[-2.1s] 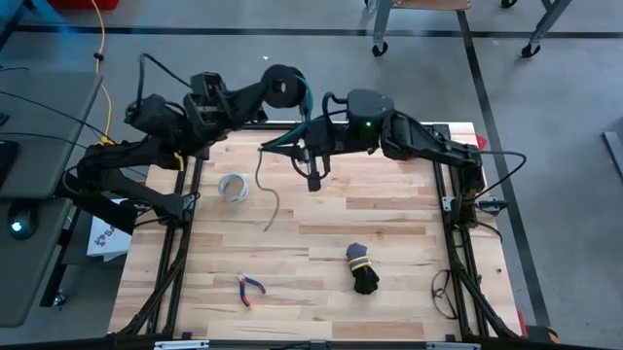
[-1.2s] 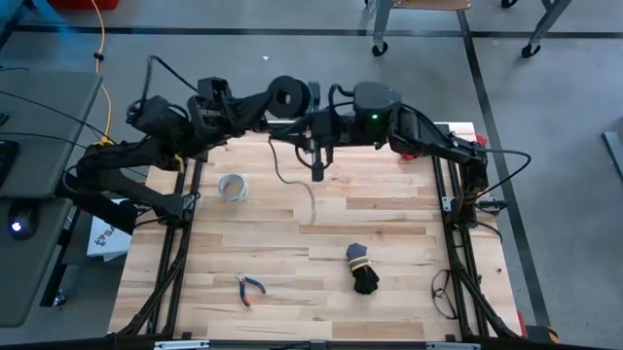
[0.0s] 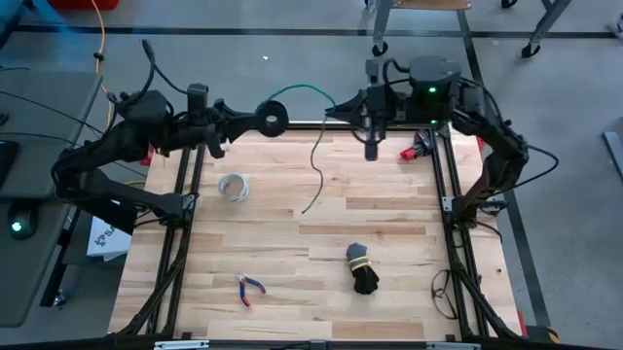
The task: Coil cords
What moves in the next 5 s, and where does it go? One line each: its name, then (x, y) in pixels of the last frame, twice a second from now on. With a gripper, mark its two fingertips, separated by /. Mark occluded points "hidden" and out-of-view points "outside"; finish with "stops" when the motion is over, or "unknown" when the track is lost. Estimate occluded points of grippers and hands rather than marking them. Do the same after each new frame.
black spool: (272, 119) (250, 73) (274, 73) (278, 80) (271, 80) (262, 80) (254, 80) (253, 77) (253, 75) (252, 73) (255, 70)
green cord: (307, 122) (302, 108) (296, 133) (296, 137) (292, 136) (287, 135) (281, 135) (278, 128) (276, 123) stops
robot's left gripper: (261, 116)/(261, 116) (231, 70)/(231, 70) (259, 70)/(259, 70) (264, 74)/(264, 74) (249, 71)/(249, 71) (239, 81)/(239, 81) (242, 77)/(242, 77) (236, 73)/(236, 73) (242, 73)/(242, 73) (239, 70)/(239, 70) (238, 70)/(238, 70)
robot's right gripper: (326, 115)/(326, 115) (329, 128)/(329, 128) (298, 158)/(298, 158) (290, 163)/(289, 161) (296, 169)/(293, 155) (293, 147)/(292, 132) (287, 140)/(286, 126) (286, 144)/(284, 130) (284, 141)/(282, 127) (286, 144)/(284, 132) (285, 141)/(284, 137)

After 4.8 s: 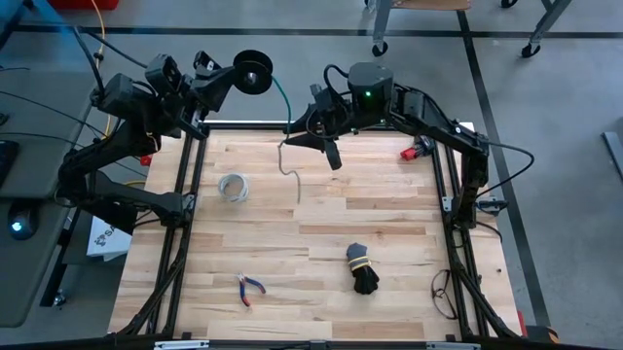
black spool: (252, 72) (259, 66) (293, 91) (287, 110) (282, 128) (277, 145) (272, 138) (266, 124) (264, 114) stops
green cord: (278, 120) (281, 128) (280, 128) (279, 132) (271, 136) (261, 140) (266, 142) (276, 144) (284, 137) (289, 126) (290, 128)
robot's left gripper: (238, 69)/(238, 70) (243, 61)/(243, 61) (281, 78)/(281, 78) (277, 99)/(277, 99) (277, 121)/(277, 121) (271, 141)/(271, 141) (265, 157)/(265, 157) (261, 132)/(261, 132) (260, 114)/(260, 114) stops
robot's right gripper: (285, 142)/(284, 134) (277, 140)/(277, 139) (267, 134)/(267, 134) (268, 114)/(268, 114) (272, 96)/(272, 96) (275, 95)/(275, 95) (281, 110)/(281, 110) (290, 115)/(290, 115) (292, 123)/(292, 123) (295, 138)/(295, 125) (310, 134)/(311, 119)

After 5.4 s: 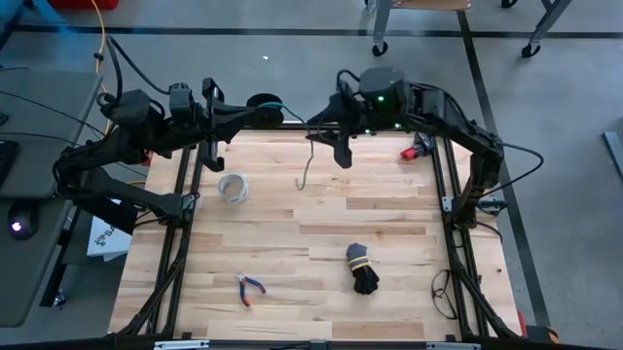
black spool: (265, 111) (264, 110) (264, 110) (276, 104) (285, 110) (287, 130) (283, 153) (272, 141) (263, 123) (259, 113) (259, 115)
green cord: (291, 129) (291, 128) (290, 127) (283, 127) (279, 132) (280, 154) (278, 149) (276, 139) (275, 130) (276, 119) (277, 123)
robot's left gripper: (256, 111)/(256, 111) (256, 111)/(256, 111) (255, 110)/(255, 110) (260, 96)/(260, 96) (276, 98)/(276, 98) (276, 117)/(276, 117) (277, 151)/(277, 151) (261, 138)/(261, 138) (257, 121)/(257, 121) (254, 115)/(254, 115) (253, 115)/(253, 116)
robot's right gripper: (307, 139)/(308, 125) (303, 140)/(304, 128) (304, 134)/(304, 131) (284, 138)/(284, 138) (266, 137)/(266, 137) (268, 119)/(268, 119) (271, 109)/(271, 109) (277, 110)/(277, 110) (281, 115)/(281, 115) (286, 134)/(287, 122) (291, 139)/(292, 129)

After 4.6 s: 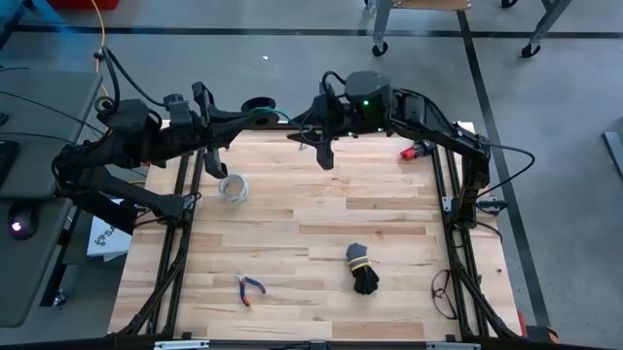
black spool: (259, 114) (259, 115) (258, 115) (259, 111) (275, 118) (278, 125) (277, 139) (268, 151) (263, 145) (266, 149) (269, 143)
green cord: (276, 119) (277, 123) (278, 123) (276, 120) (272, 130) (270, 129) (275, 133) (269, 141) (264, 141) (269, 143) (281, 147)
robot's left gripper: (253, 115)/(253, 115) (253, 116)/(253, 116) (253, 115)/(253, 115) (252, 114)/(252, 114) (264, 107)/(264, 107) (273, 120)/(273, 120) (275, 144)/(275, 144) (262, 143)/(262, 143) (261, 150)/(261, 150) (262, 150)/(262, 150) (263, 140)/(263, 140)
robot's right gripper: (288, 136)/(289, 124) (292, 138)/(292, 129) (297, 136)/(297, 130) (296, 133)/(296, 133) (264, 140)/(264, 140) (262, 122)/(262, 122) (270, 107)/(270, 107) (287, 98)/(287, 98) (301, 115)/(301, 115) (321, 154)/(321, 144) (298, 160)/(297, 148)

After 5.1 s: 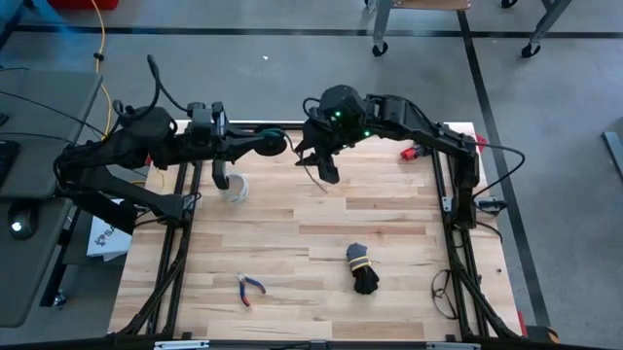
black spool: (270, 141) (269, 136) (267, 131) (267, 127) (267, 126) (267, 125) (275, 117) (282, 124) (276, 142) (269, 155) (262, 138)
green cord: (283, 148) (280, 141) (277, 134) (275, 130) (276, 129) (277, 128) (278, 126) (276, 134) (273, 142) (269, 145) (268, 134)
robot's left gripper: (263, 137)/(263, 137) (261, 130)/(261, 130) (260, 127)/(260, 127) (259, 125)/(259, 125) (259, 124)/(259, 124) (259, 124)/(259, 124) (268, 114)/(268, 114) (272, 110)/(272, 110) (269, 133)/(269, 133) (263, 154)/(263, 154) (259, 137)/(259, 137)
robot's right gripper: (296, 165)/(295, 154) (294, 164)/(293, 155) (291, 161)/(290, 152) (302, 144)/(303, 131) (296, 141)/(297, 129) (295, 137)/(296, 133) (273, 148)/(273, 148) (262, 128)/(262, 128) (263, 117)/(263, 117) (273, 114)/(273, 114) (281, 120)/(281, 120)

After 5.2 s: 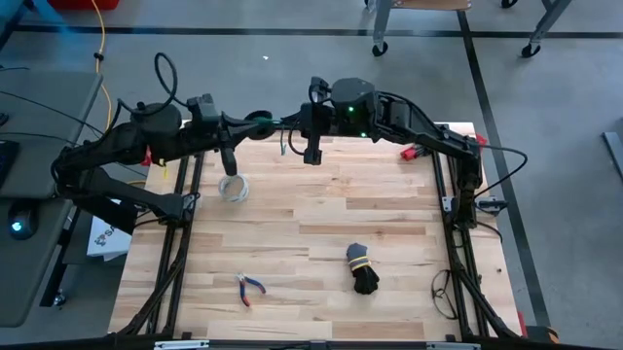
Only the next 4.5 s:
black spool: (259, 125) (259, 123) (260, 122) (260, 125) (264, 125) (267, 125) (267, 125) (262, 119) (270, 104) (279, 119)
green cord: (267, 125) (268, 128) (270, 122) (273, 124) (274, 124) (275, 124) (275, 124) (274, 123) (277, 123) (283, 129)
robot's left gripper: (256, 124)/(256, 124) (257, 121)/(257, 121) (256, 120)/(256, 120) (256, 123)/(256, 123) (255, 123)/(255, 123) (258, 113)/(257, 113) (258, 112)/(258, 112) (252, 106)/(252, 106) (259, 84)/(259, 84) (274, 97)/(274, 97)
robot's right gripper: (282, 123)/(282, 123) (281, 131)/(281, 129) (284, 145)/(285, 135) (289, 145)/(290, 134) (290, 137)/(290, 136) (263, 143)/(263, 143) (258, 145)/(258, 145) (271, 150)/(271, 150) (267, 155)/(267, 155) (264, 150)/(264, 150)

